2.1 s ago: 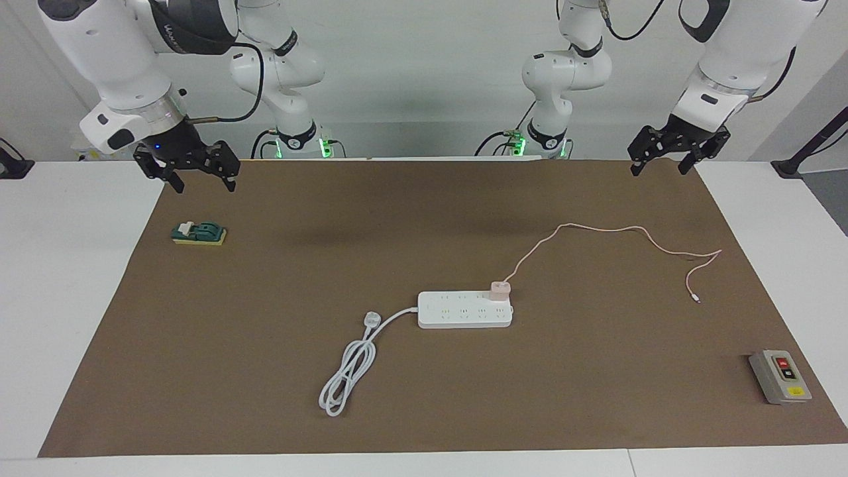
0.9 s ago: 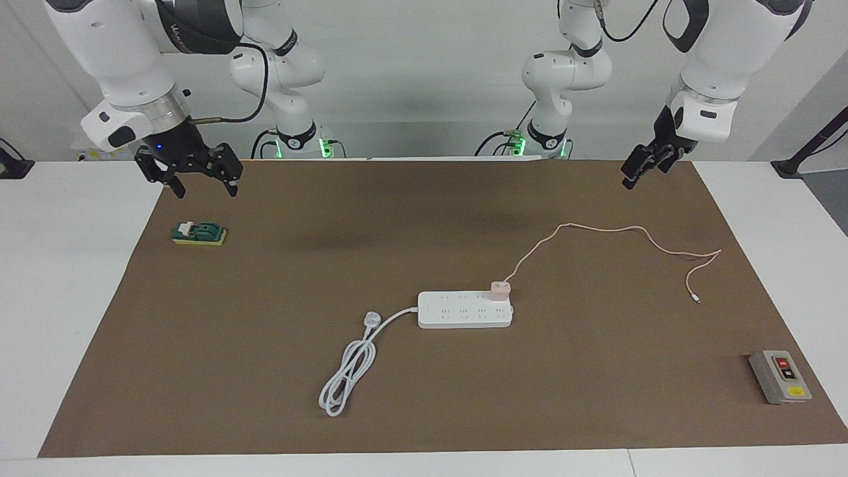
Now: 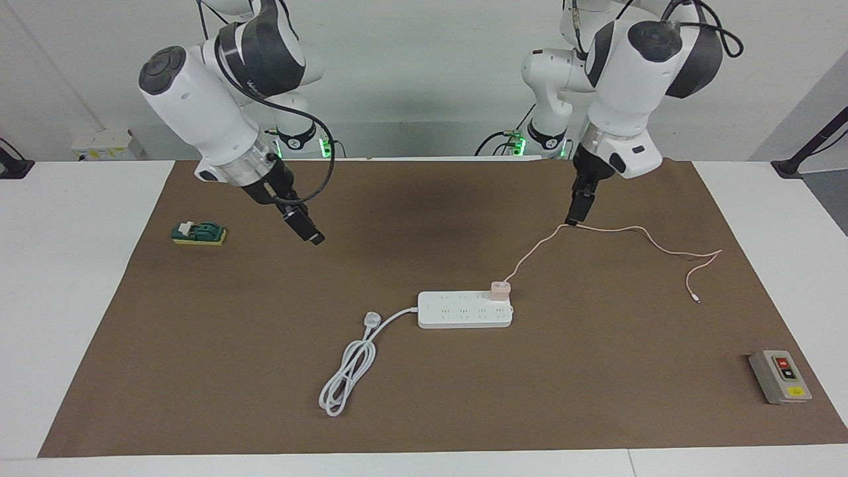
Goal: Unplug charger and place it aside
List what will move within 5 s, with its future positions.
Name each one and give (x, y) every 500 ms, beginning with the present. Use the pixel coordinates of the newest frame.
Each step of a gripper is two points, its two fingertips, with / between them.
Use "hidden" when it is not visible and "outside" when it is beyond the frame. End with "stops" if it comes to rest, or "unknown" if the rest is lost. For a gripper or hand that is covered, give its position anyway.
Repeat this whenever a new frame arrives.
robot's left gripper: (572, 223)/(577, 192) (531, 272)/(532, 238) (516, 285)/(514, 251) (507, 300)/(506, 266) (511, 306)/(509, 272) (507, 306)/(505, 272) (504, 304)/(503, 278) (502, 300)/(501, 289) stops
robot's right gripper: (303, 212)/(318, 239) (354, 227)/(353, 264) (389, 255)/(380, 294) (416, 275)/(413, 312) (429, 281)/(430, 316) (433, 287)/(435, 321) (430, 285)/(436, 317) (429, 286)/(435, 317) (427, 289)/(433, 320) stops

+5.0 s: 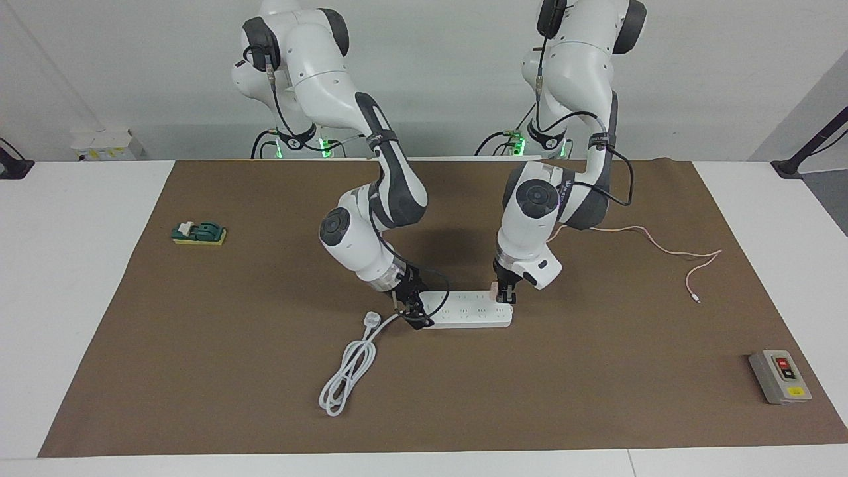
pink charger with cable: (500, 290) (500, 290) (500, 290) (500, 290) (511, 265) (528, 249) (564, 250) (603, 250) (628, 242) (619, 235) (602, 227)
robot's left gripper: (502, 300)/(501, 289) (502, 300)/(501, 289) (502, 300)/(502, 289) (502, 300)/(502, 289) (526, 250)/(525, 238) (528, 251)/(528, 239) (565, 259)/(570, 248) (607, 259)/(617, 253) (623, 242)/(635, 241) (601, 225)/(611, 225) (588, 223)/(598, 223)
robot's right gripper: (426, 293)/(430, 324) (428, 295)/(432, 325) (428, 295)/(432, 325) (428, 295)/(432, 325) (428, 295)/(432, 325) (428, 295)/(432, 325) (428, 295)/(432, 327) (429, 295)/(433, 326) (434, 290)/(439, 322) (423, 273)/(429, 306) (392, 246)/(397, 278)

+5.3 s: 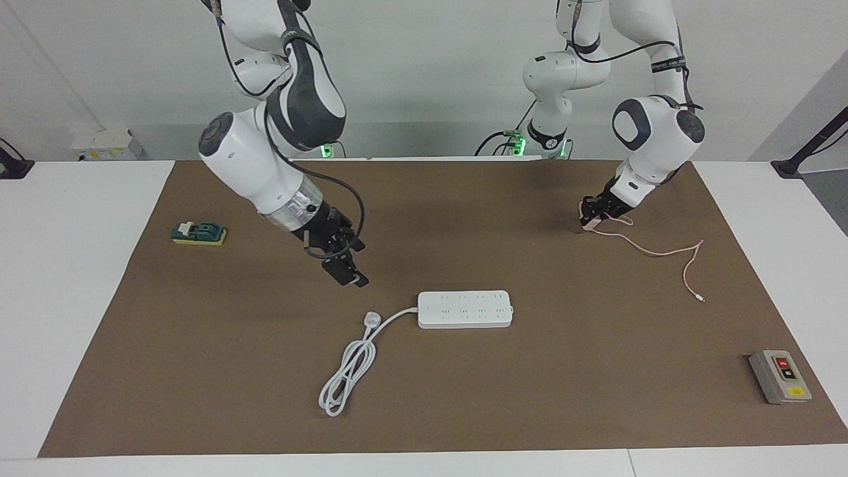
pink charger with cable: (591, 221) (587, 222) (590, 238) stops
robot's left gripper: (584, 223)/(594, 224) (579, 223)/(589, 224) (576, 223)/(599, 224) (600, 219)/(628, 218) (637, 211)/(668, 209) (668, 184)/(700, 178) (678, 168)/(714, 160) (677, 181)/(717, 174) (658, 185)/(699, 179) (658, 184)/(698, 176) (644, 180)/(684, 173)
robot's right gripper: (358, 251)/(362, 282) (285, 250)/(313, 266) (229, 226)/(269, 233) (214, 197)/(256, 201) (192, 195)/(235, 198) (177, 192)/(221, 197) (173, 188)/(218, 193) (172, 185)/(217, 190) stops

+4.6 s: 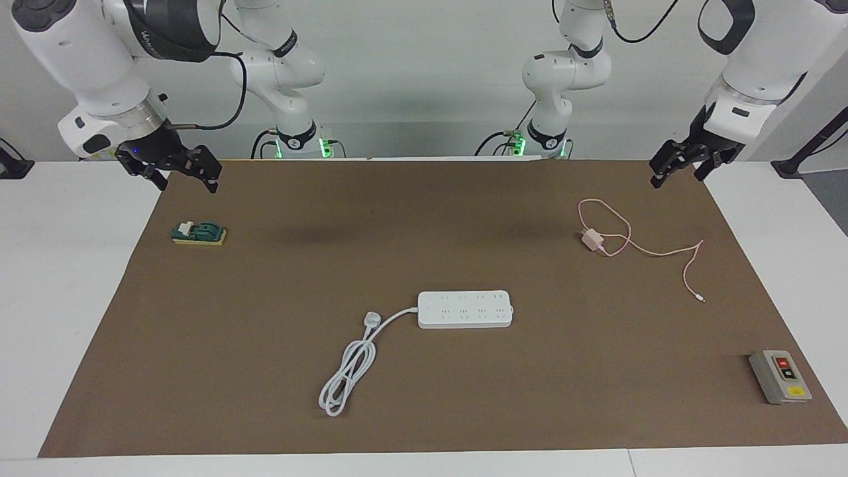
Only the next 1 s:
robot's left gripper: (652, 181)/(692, 174) (640, 179)/(681, 174) (635, 178)/(677, 176)

